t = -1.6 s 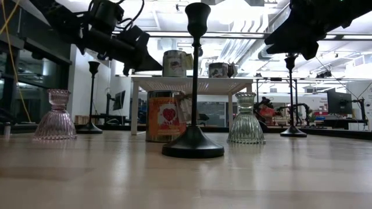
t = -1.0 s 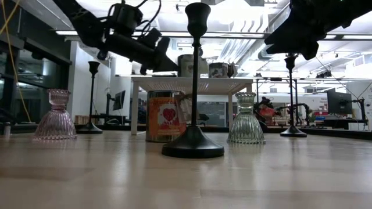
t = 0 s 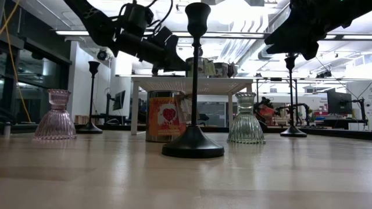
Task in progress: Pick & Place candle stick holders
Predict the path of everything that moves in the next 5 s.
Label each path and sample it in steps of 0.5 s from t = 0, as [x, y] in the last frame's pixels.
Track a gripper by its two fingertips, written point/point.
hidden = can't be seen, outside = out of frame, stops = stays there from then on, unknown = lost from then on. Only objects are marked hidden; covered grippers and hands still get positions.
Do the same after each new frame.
green-labelled candle tin: [196, 68] [196, 68] [196, 68] [196, 68] [196, 69] [195, 70] [193, 70] [193, 70] [192, 70] [187, 68] [181, 66]
purple-labelled candle tin: [219, 71] [219, 71] [219, 71] [219, 71] [219, 71] [219, 71] [219, 71] [219, 71] [219, 71] [213, 68] [209, 65]
white metal shelf: [192, 105] [192, 105] [192, 105] [192, 105] [192, 105] [192, 105] [192, 105] [192, 105] [192, 105] [177, 103] [173, 102]
robot's left gripper: [189, 68]/[189, 68] [195, 59]/[195, 59] [198, 61]/[198, 61] [199, 71]/[199, 71] [197, 73]/[197, 73] [195, 74]/[195, 74] [191, 75]/[191, 75] [191, 76]/[191, 76] [181, 74]/[181, 74] [148, 74]/[148, 74] [148, 70]/[148, 70]

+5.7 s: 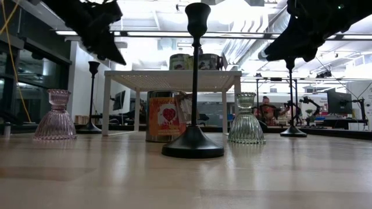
robot's left gripper: [125, 64]/[125, 64] [101, 66]/[101, 66] [104, 83]/[104, 83] [117, 89]/[117, 89] [127, 93]/[127, 93] [127, 93]/[127, 93] [128, 93]/[128, 93] [127, 93]/[127, 93] [127, 92]/[127, 92] [130, 92]/[130, 92] [131, 91]/[131, 91]
robot's right gripper: [265, 54]/[266, 59] [264, 54]/[266, 60] [264, 55]/[266, 60] [264, 54]/[266, 60] [262, 56]/[263, 61] [240, 71]/[242, 73] [236, 81]/[236, 81] [234, 84]/[234, 84] [233, 87]/[233, 87] stops

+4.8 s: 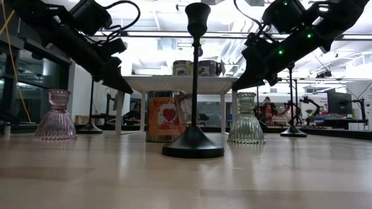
robot's left gripper: [131, 91]/[131, 91] [131, 91]/[131, 91] [131, 91]/[131, 91] [129, 87]/[129, 87] [125, 76]/[125, 76] [127, 74]/[119, 70] [142, 108]/[134, 108] [152, 115]/[146, 116] [151, 117]/[145, 117] [152, 112]/[147, 111] [160, 112]/[154, 110]
robot's right gripper: [233, 89]/[233, 89] [233, 90]/[233, 90] [233, 90]/[233, 90] [239, 81]/[239, 81] [262, 78]/[262, 78] [272, 83]/[272, 83] [276, 87]/[276, 87] stops

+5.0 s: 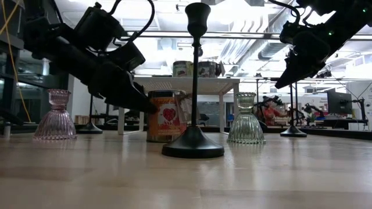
orange-labelled candle tin: [167, 116] [170, 116] [170, 116] [171, 116] [166, 97] [162, 71] [159, 42] [156, 50] [155, 62] [156, 67] [155, 67]
robot's left gripper: [160, 112]/[154, 110] [172, 115]/[168, 115] [180, 117]/[177, 118] [177, 120]/[176, 120] [173, 109]/[172, 107] [158, 61]/[157, 51] [160, 37]/[164, 33] [157, 63]/[160, 60] [156, 65]/[159, 63] [159, 72]/[161, 71] [158, 75]/[160, 71]

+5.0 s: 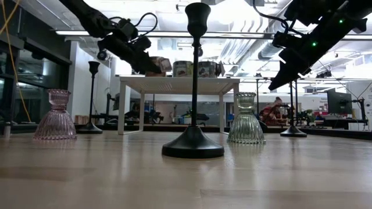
robot's left gripper: [158, 75]/[160, 71] [158, 75]/[160, 72] [159, 79]/[161, 76] [160, 79]/[161, 75] [159, 80]/[161, 76] [159, 81]/[161, 76] [159, 77]/[161, 72] [159, 66]/[161, 62] [157, 65]/[160, 62] [157, 63]/[160, 60] [151, 54]/[153, 48]

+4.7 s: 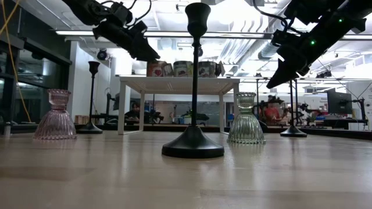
tall black candlestick holder: [292, 96] [292, 96] [292, 96] [292, 96] [292, 96] [292, 96] [292, 96] [292, 96] [288, 90] [277, 63] [269, 35]
robot's left gripper: [156, 61]/[159, 57] [146, 46]/[148, 39] [146, 35]/[147, 27] [144, 39]/[144, 32] [143, 40]/[144, 32] [142, 41]/[143, 33] [142, 41]/[143, 33] [142, 41]/[143, 33] [142, 41]/[143, 33] [139, 40]/[140, 31] [137, 36]/[138, 27]
robot's right gripper: [268, 88]/[268, 88] [268, 78]/[269, 78] [276, 52]/[281, 55] [300, 67]/[307, 70] [291, 82]/[301, 83] [287, 85]/[297, 84] [285, 79]/[294, 79] [287, 79]/[291, 79] [286, 79]/[287, 79] [274, 53]/[274, 53] [258, 2]/[258, 2]

